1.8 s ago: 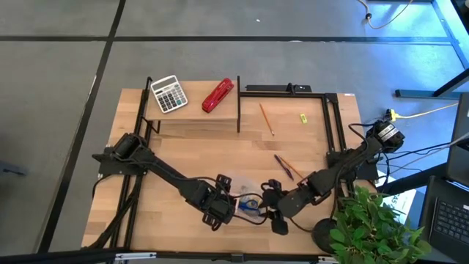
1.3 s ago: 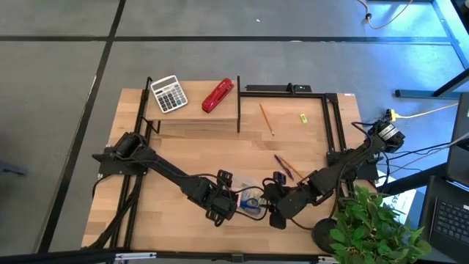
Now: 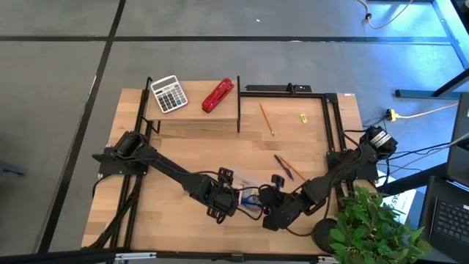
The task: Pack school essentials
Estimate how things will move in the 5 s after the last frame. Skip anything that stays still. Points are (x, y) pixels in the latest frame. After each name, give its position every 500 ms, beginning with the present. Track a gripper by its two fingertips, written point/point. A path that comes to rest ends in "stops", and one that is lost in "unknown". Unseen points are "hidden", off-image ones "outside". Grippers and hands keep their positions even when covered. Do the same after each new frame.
pink sticky note pad: (234, 197) (235, 193) (235, 192) (235, 192) (235, 192) (235, 192) (236, 190) (237, 188) stops
robot's left gripper: (231, 184)/(227, 199) (232, 180)/(228, 195) (232, 180)/(229, 195) (232, 180)/(229, 195) (232, 180)/(229, 195) (233, 179)/(229, 194) (233, 179)/(229, 193) stops
robot's right gripper: (256, 204)/(258, 196) (256, 205)/(258, 197) (256, 200)/(258, 193) (256, 196)/(258, 188) stops

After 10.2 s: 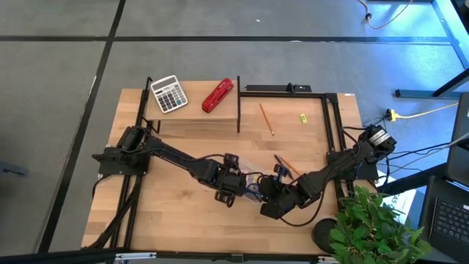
robot's left gripper: (236, 170)/(233, 184) (238, 168)/(234, 182) (239, 165)/(233, 182) (238, 164)/(233, 182) (232, 170)/(227, 188) (225, 172)/(221, 193) (222, 160)/(223, 182) (219, 155)/(221, 177) stops
robot's right gripper: (259, 191)/(261, 183) (259, 190)/(261, 183) (259, 190)/(261, 183) (259, 190)/(261, 183) (258, 191)/(261, 183) (257, 191)/(260, 184) (254, 193)/(257, 185) (255, 208)/(256, 201) (254, 167)/(257, 160) (253, 149)/(257, 143) (250, 160)/(253, 154)

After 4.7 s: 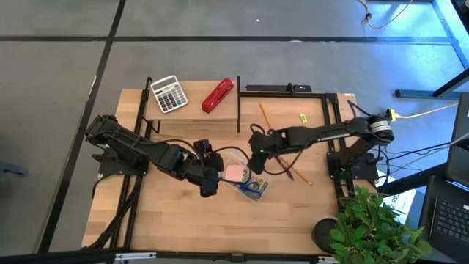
clear plastic box: (243, 177) (243, 179) (245, 187) stops
blue-handled scissors: (246, 187) (248, 189) (249, 198) stops
pink sticky note pad: (234, 173) (234, 176) (233, 186) stops
purple pen: (284, 167) (284, 167) (284, 167) (284, 167) (284, 167) (284, 167) (284, 167) (285, 167) (283, 164) (280, 160) (272, 156)
robot's right gripper: (252, 156)/(255, 151) (246, 165)/(248, 159) (246, 177)/(245, 170) (253, 168)/(255, 162) (273, 164)/(278, 160) (278, 167)/(283, 163) (280, 168)/(284, 164) (282, 167)/(284, 165) (282, 166)/(283, 165) (277, 163)/(278, 162) (267, 154)/(268, 152)

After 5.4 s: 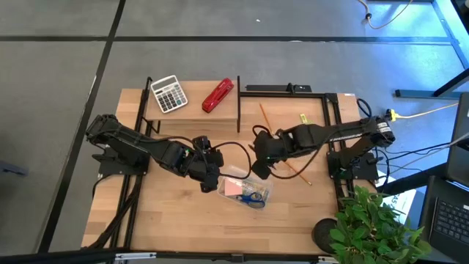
purple pen: (262, 156) (250, 171) (245, 180) (240, 189) (239, 196) (237, 197) (237, 193) stops
robot's left gripper: (216, 152)/(220, 173) (216, 160)/(218, 182) (221, 185)/(217, 207) (223, 189)/(218, 209) (228, 177)/(223, 197) (228, 173)/(224, 194) stops
robot's right gripper: (260, 157)/(261, 156) (250, 173)/(251, 171) (245, 186)/(246, 184) (239, 194)/(240, 192) (240, 199)/(241, 197) (240, 202)/(240, 200) (247, 192)/(248, 190) (245, 185)/(246, 184) (244, 184)/(246, 181) (245, 190)/(246, 186) (246, 183)/(248, 179)

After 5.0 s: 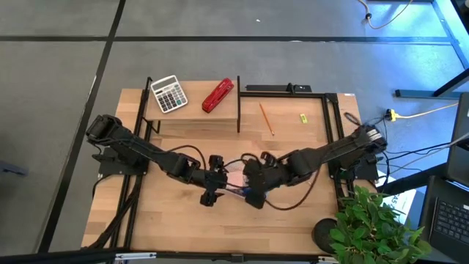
orange pencil: (295, 170) (295, 170) (295, 170) (295, 170) (295, 170) (295, 170) (295, 170) (295, 170) (295, 170) (294, 169) (290, 162)
robot's right gripper: (246, 183)/(248, 179) (281, 150)/(284, 146) (290, 160)/(293, 158) (293, 160)/(296, 158) (293, 161)/(296, 158) (293, 165)/(297, 160) (290, 169)/(296, 163) (291, 171)/(296, 165) (293, 170)/(295, 167) (293, 169)/(294, 168) (289, 167)/(290, 167)

